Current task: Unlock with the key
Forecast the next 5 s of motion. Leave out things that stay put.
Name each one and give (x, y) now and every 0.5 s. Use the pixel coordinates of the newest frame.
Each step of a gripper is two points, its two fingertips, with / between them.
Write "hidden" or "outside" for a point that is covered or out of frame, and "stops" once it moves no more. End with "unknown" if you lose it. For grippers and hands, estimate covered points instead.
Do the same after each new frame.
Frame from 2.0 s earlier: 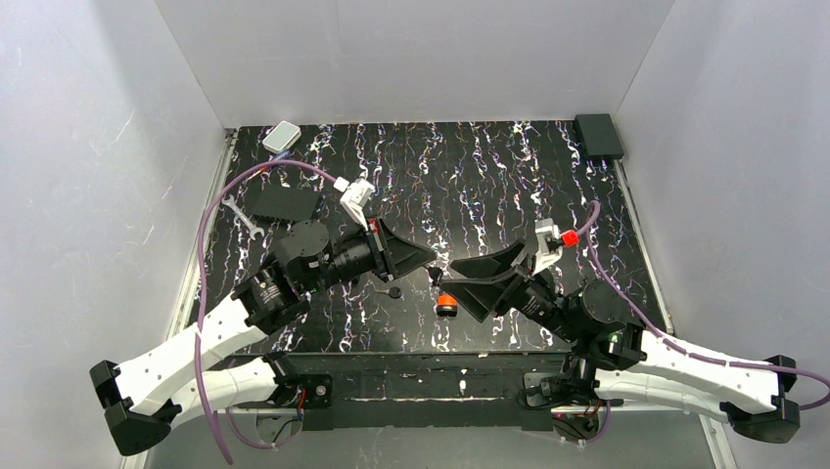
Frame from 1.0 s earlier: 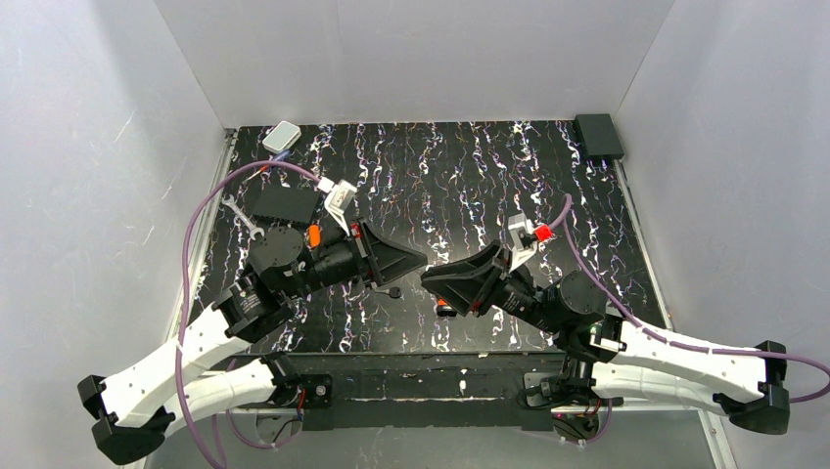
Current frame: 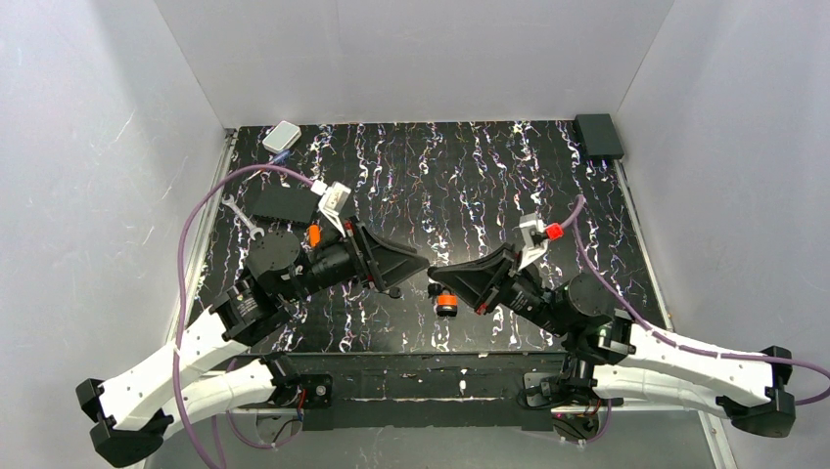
black-headed keys on a ring: (433, 281) (469, 273) (502, 270) (527, 268) (535, 269) (535, 270) (535, 271) (531, 271) (513, 274) (483, 280) (459, 290)
robot's left gripper: (416, 249)/(426, 261) (392, 258)/(421, 262) (417, 275)/(447, 275) (431, 297)/(460, 299) (439, 305)/(462, 306) (438, 305)/(457, 306) (442, 303)/(456, 304) (436, 303)/(449, 303) (425, 289)/(439, 287) (399, 278)/(413, 273) (394, 277)/(405, 270)
robot's right gripper: (436, 270)/(436, 270) (471, 264)/(472, 264) (518, 257)/(518, 257) (535, 260)/(535, 260) (542, 260)/(542, 260) (544, 261)/(544, 261) (542, 263)/(542, 263) (537, 264)/(537, 264) (511, 264)/(511, 264) (471, 277)/(471, 277) (449, 287)/(449, 287)

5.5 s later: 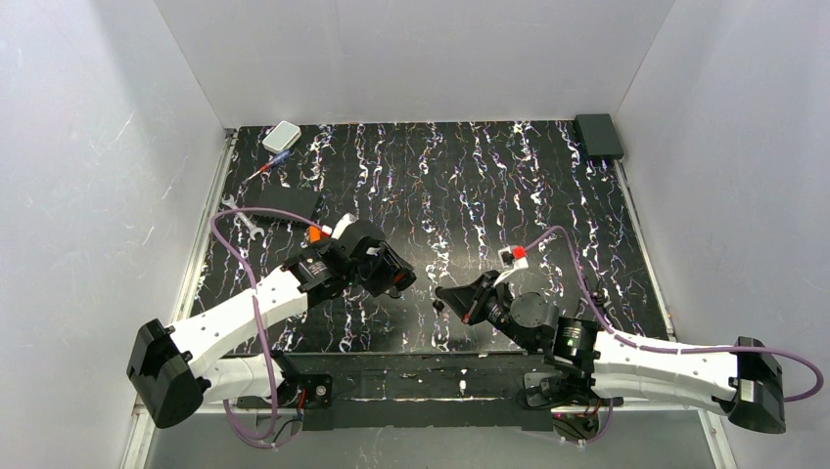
robot's left gripper: (400, 277)/(410, 269) (411, 277)/(419, 267) stops

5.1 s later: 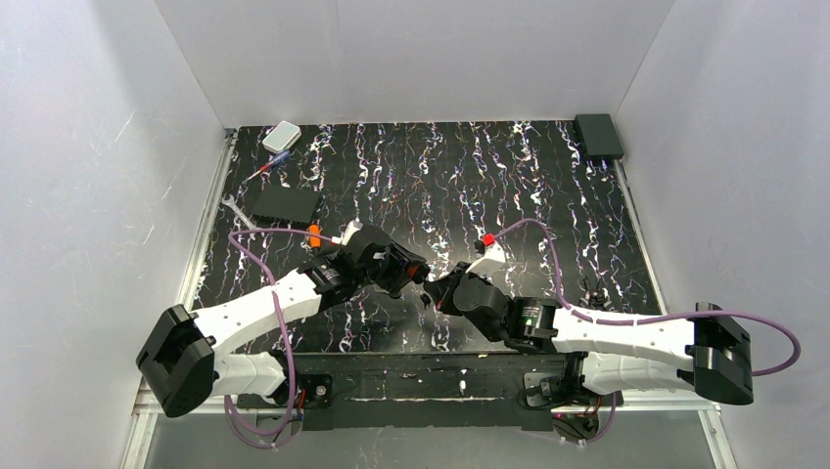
orange and black padlock: (411, 269) (416, 269) (422, 269) (427, 267) (432, 264) (437, 261) (436, 259) (430, 262) hidden hidden hidden
black-headed keys on a ring: (427, 293) (431, 291) (436, 289) (441, 287) (445, 283) (450, 280) (449, 277) (439, 277) (432, 286) stops
robot's left gripper: (418, 274)/(425, 264) (421, 274)/(428, 264) (424, 275)/(431, 264) (432, 271)/(439, 260) (435, 268)/(442, 257) (443, 264)/(450, 254) (441, 261)/(449, 250) (428, 267)/(437, 257) (423, 273)/(433, 264) (423, 268)/(432, 258) (433, 269)/(443, 260)
robot's right gripper: (431, 283)/(431, 283) (433, 282)/(434, 282) (437, 281)/(437, 281) (446, 275)/(446, 276) (448, 272)/(448, 272) (455, 269)/(455, 269) (453, 264)/(453, 263) (440, 270)/(440, 270) (436, 277)/(437, 277) (436, 272)/(436, 272) (427, 280)/(437, 276)

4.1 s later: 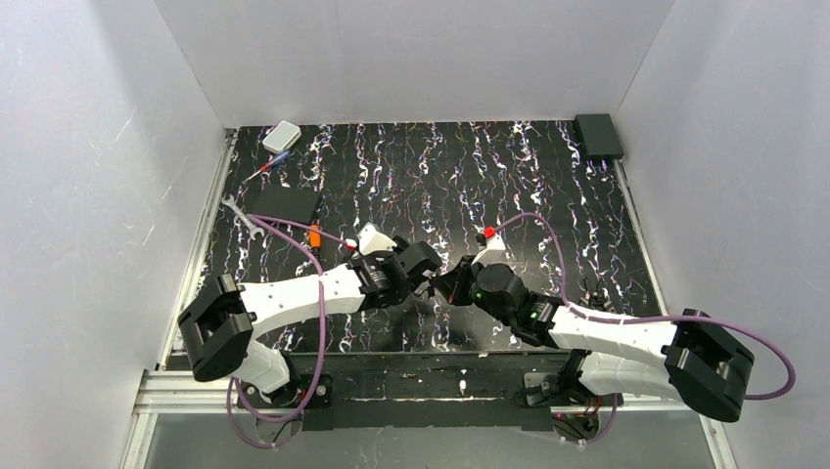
black-headed keys on a ring: (432, 286) (433, 288) (434, 290) hidden hidden hidden (456, 301) (455, 295) (454, 293) hidden hidden
robot's left gripper: (423, 274)/(432, 264) (424, 269)/(433, 259) (428, 269)/(438, 260) (444, 270)/(453, 260) (449, 269)/(457, 259) (450, 276)/(459, 266) (448, 279)/(457, 269) (446, 275)/(455, 266) (450, 271)/(458, 261) (441, 282)/(463, 265) (441, 268)/(456, 264)
robot's right gripper: (436, 277)/(436, 277) (437, 273)/(437, 273) (428, 277)/(437, 274) (432, 278)/(447, 272) (437, 278)/(456, 269) (442, 287)/(468, 268) (447, 278)/(472, 261) (444, 272)/(464, 262) (450, 263)/(456, 261) (459, 260)/(466, 258) (456, 267)/(460, 262)

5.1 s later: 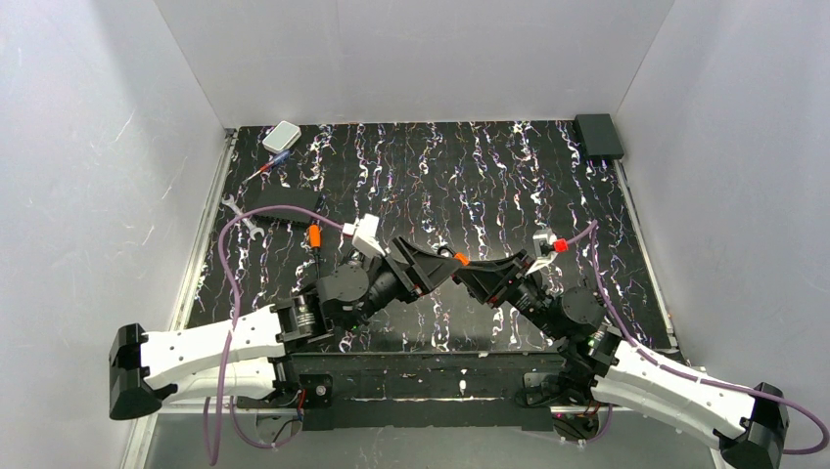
orange and black padlock: (458, 258) (450, 258) hidden hidden hidden hidden (437, 271) (436, 270) (431, 270) (423, 263) (419, 258)
black-headed keys on a ring: hidden (464, 298) (463, 293) (464, 291) hidden hidden (446, 293) (445, 293) (440, 295) (432, 291) (428, 287)
robot's left gripper: (443, 268)/(459, 263) (444, 268)/(460, 265) (457, 260)/(468, 256) (453, 259)/(463, 254) (453, 258)/(462, 253) (437, 263)/(447, 258) (432, 262)/(443, 257) (432, 261)/(442, 257) (429, 264)/(439, 260) (424, 258)/(434, 255) (422, 254)/(432, 251)
robot's right gripper: (456, 266)/(461, 262) (451, 268)/(454, 263) (447, 265)/(451, 259) (449, 266)/(454, 259) (446, 269)/(461, 254) (465, 272)/(484, 251) (447, 286)/(459, 271) (443, 283)/(446, 279) (441, 284)/(441, 284) (433, 278)/(433, 278) (429, 274)/(429, 274)

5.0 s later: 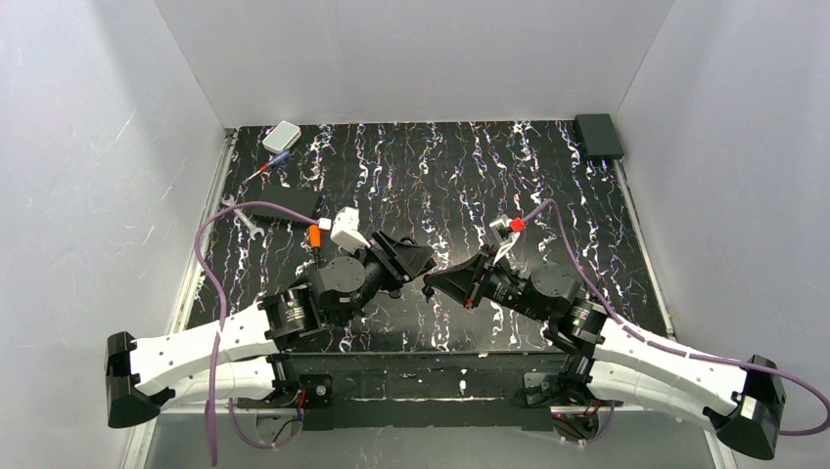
orange and black padlock: (419, 258) (420, 254) (418, 247) (425, 255) (433, 265) (434, 266) (434, 264) (435, 269) (436, 274) stops
black-headed keys on a ring: (428, 288) (429, 285) (426, 283) (433, 290) (442, 298) (444, 301) (445, 298) (449, 299) (453, 302) (458, 304) (460, 304)
robot's left gripper: (422, 254)/(432, 251) (424, 248)/(433, 246) (426, 243)/(434, 245) (430, 252)/(438, 254) (439, 264)/(449, 263) (441, 264)/(450, 262) (440, 260)/(449, 258) (414, 260)/(433, 255) (411, 263)/(432, 255) (409, 276)/(433, 264) (395, 278)/(428, 262)
robot's right gripper: (430, 274)/(430, 274) (429, 270)/(429, 270) (427, 269)/(427, 269) (431, 276)/(434, 268) (441, 293)/(453, 270) (432, 284)/(443, 268) (433, 272)/(438, 267) (436, 283)/(442, 276) (436, 292)/(441, 284) (437, 288)/(441, 279) (441, 294)/(445, 282)

